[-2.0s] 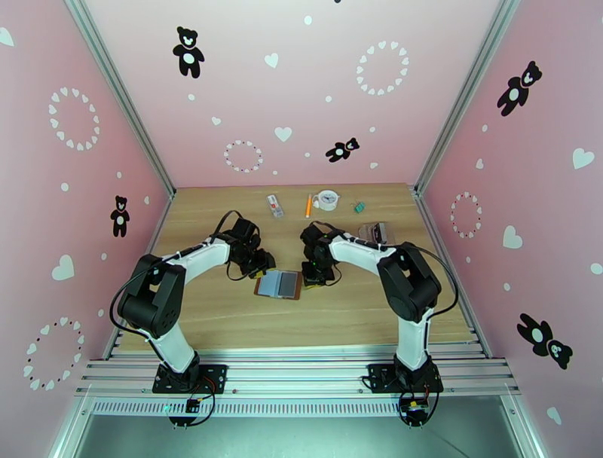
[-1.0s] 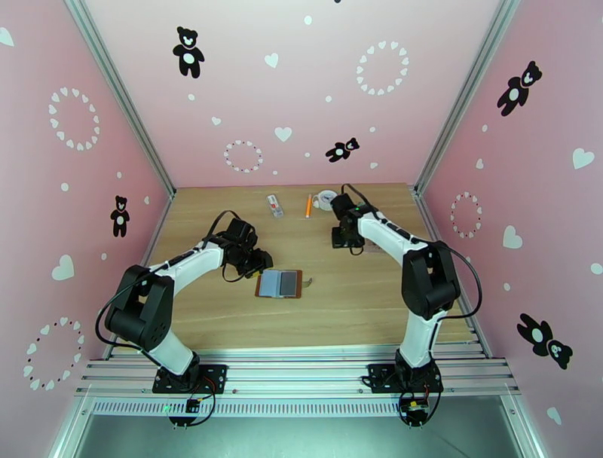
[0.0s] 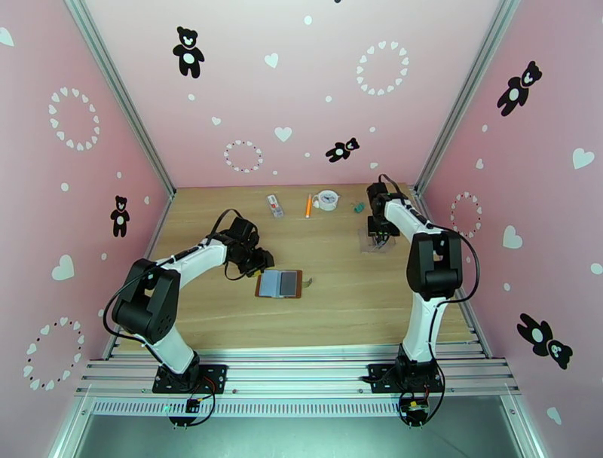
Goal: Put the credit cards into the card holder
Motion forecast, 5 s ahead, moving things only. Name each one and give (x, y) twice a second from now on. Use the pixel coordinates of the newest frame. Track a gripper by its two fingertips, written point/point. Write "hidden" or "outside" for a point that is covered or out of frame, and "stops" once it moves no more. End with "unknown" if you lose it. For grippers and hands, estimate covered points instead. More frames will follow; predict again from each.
clear plastic card box: (377, 237) (377, 237) (380, 238) (384, 238) (386, 239) (387, 239) (379, 239) (369, 238) stops
black credit card: (377, 233) (377, 233) (380, 234) (384, 235) (386, 235) (387, 236) (379, 235) (370, 234) stops
right gripper: (373, 237)/(382, 237) (374, 238)/(382, 238) (378, 237)/(384, 237) (380, 238)/(386, 238) (381, 238)/(388, 238) (381, 237)/(389, 237) (374, 236)/(382, 236) (365, 235)/(372, 235) stops

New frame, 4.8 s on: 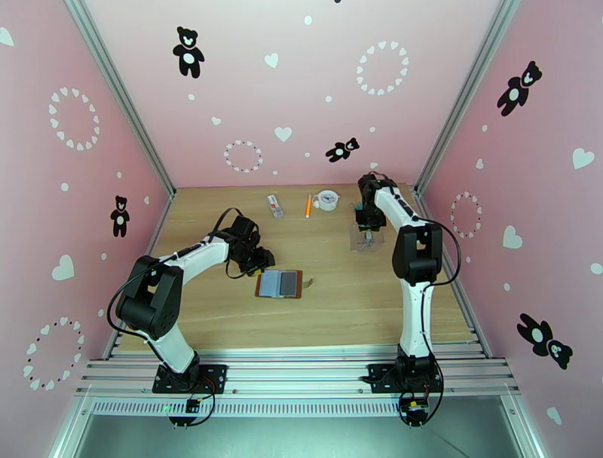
clear plastic card box: (367, 237) (367, 237) (368, 237) (371, 237) (374, 237) (374, 237) (374, 237) (374, 237) (380, 238) (387, 239) hidden
black credit card: (367, 233) (368, 233) (369, 233) (372, 234) (375, 234) (375, 234) (375, 234) (375, 234) (380, 234) (385, 235) (363, 235)
right gripper: (363, 233)/(370, 233) (363, 233)/(372, 233) (364, 236)/(378, 235) (367, 237)/(384, 236) (373, 231)/(390, 231) (372, 229)/(389, 229) (370, 232)/(388, 233) (371, 237)/(390, 237) (378, 237)/(391, 237) (386, 237)/(392, 237) (364, 237)/(368, 235)

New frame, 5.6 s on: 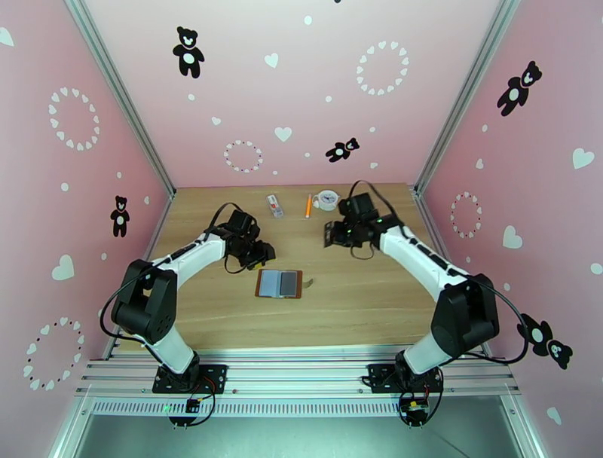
black credit card: (329, 234) (289, 266) (280, 276) (278, 279) (276, 284) (273, 287) (268, 287) (264, 286) stops
left gripper: (258, 270)/(264, 266) (252, 284)/(258, 279) (250, 288)/(257, 283) stops
right gripper: (330, 237)/(333, 234) (291, 270)/(293, 267) (282, 281)/(284, 277) (281, 286)/(282, 282) (280, 290)/(282, 286) (279, 293)/(281, 289) (273, 293)/(275, 289) (268, 290)/(277, 292) (273, 283)/(284, 284) stops

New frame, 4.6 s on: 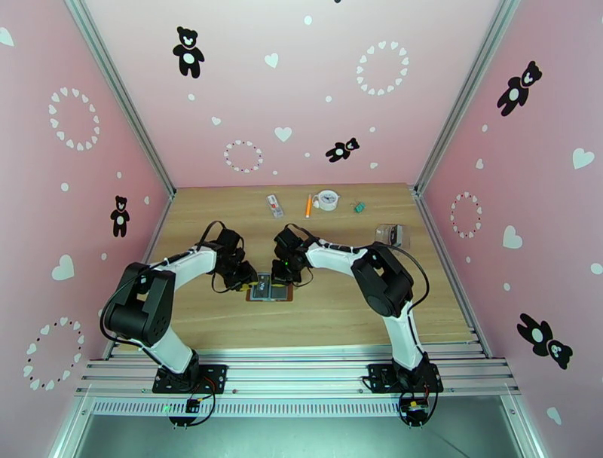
brown card holder with clear sleeves: (269, 287) (269, 287) (271, 287) (272, 287) (274, 286) (282, 285) stops
left gripper: (247, 289)/(257, 285) (247, 289)/(257, 285) (249, 288)/(259, 283) (252, 285)/(262, 280) (255, 282)/(266, 277) (276, 275)/(285, 271) (265, 280)/(274, 275) (253, 285)/(263, 279) (253, 284)/(263, 278) (253, 280)/(262, 275) (258, 277)/(267, 272)
right gripper: (273, 285)/(285, 286) (269, 283)/(281, 284) (268, 281)/(280, 283) (268, 281)/(281, 282) (269, 280)/(282, 282) (307, 271)/(319, 276) (294, 276)/(305, 279) (281, 281)/(291, 282) stops

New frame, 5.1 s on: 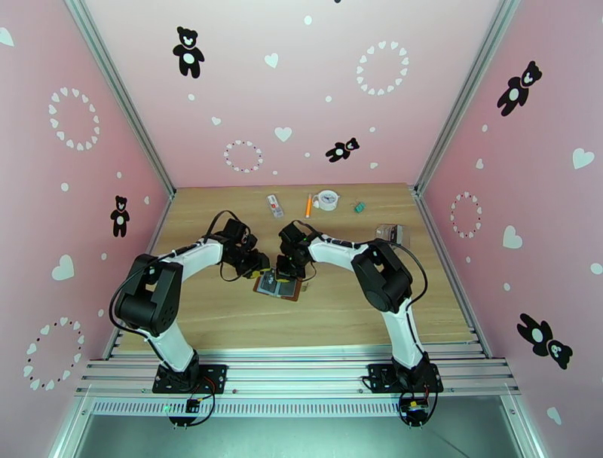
black credit card: (269, 280) (269, 280) (269, 281) (277, 281) (290, 281) stops
left gripper: (259, 276)/(269, 271) (260, 278)/(269, 273) (261, 279)/(270, 275) (267, 277)/(277, 273) (285, 276)/(296, 273) (273, 278)/(283, 274) (266, 279)/(276, 274) stops
right gripper: (277, 280)/(287, 281) (277, 280)/(287, 281) (277, 280)/(287, 281) (282, 272)/(296, 275) (317, 268)/(330, 273) (356, 245)/(369, 250) (382, 233)/(395, 237) (386, 236)/(399, 240) (391, 238)/(403, 241) (398, 238)/(407, 241) (398, 235)/(408, 237)

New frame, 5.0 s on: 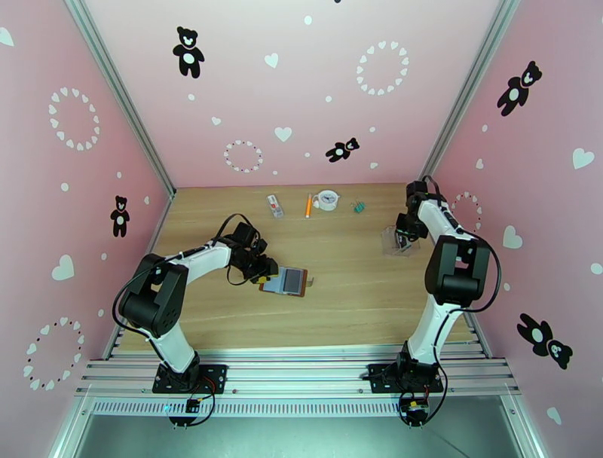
clear plastic card box: (400, 240) (400, 240) (401, 241) (405, 241) (386, 241) (353, 241) (338, 241) (336, 242) (334, 242) (338, 241) (342, 240)
right gripper: (398, 235)/(408, 237) (397, 239)/(408, 241) (398, 241)/(409, 243) (402, 241)/(412, 242) (383, 240)/(393, 242) (349, 240)/(359, 241) (335, 241)/(344, 240) (334, 242)/(344, 240) (333, 243)/(343, 240) (337, 242)/(347, 239) (340, 238)/(351, 237)

